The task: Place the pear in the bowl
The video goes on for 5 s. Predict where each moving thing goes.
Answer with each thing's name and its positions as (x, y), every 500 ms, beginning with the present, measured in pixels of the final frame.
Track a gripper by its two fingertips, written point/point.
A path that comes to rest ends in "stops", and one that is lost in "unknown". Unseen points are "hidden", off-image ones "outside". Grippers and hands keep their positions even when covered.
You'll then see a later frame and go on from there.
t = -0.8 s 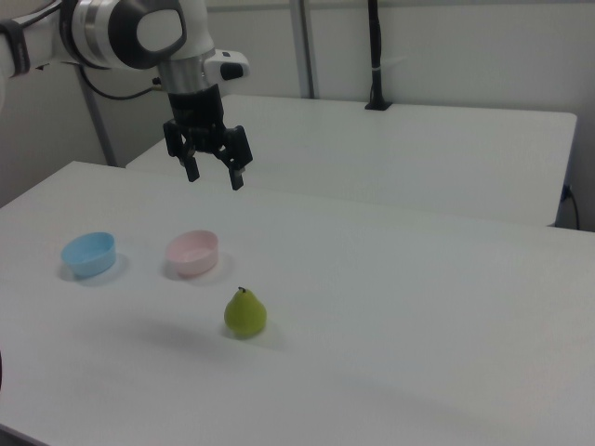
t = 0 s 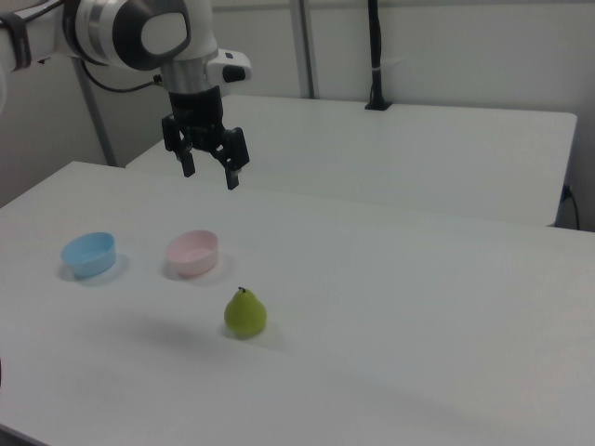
green pear: (245, 314) (245, 314) (245, 314) (245, 314) (245, 314) (243, 298) (240, 283) (236, 267) (212, 245) (192, 231) (192, 240)
gripper: (233, 187)/(193, 176) (229, 188)/(190, 177) (218, 215)/(182, 208) (235, 228)/(196, 224) (256, 282)/(213, 282) (260, 306)/(218, 308) (261, 314)/(226, 317) (254, 270)/(219, 272) (223, 224)/(191, 220) (205, 240)/(178, 236) (204, 244)/(177, 239)

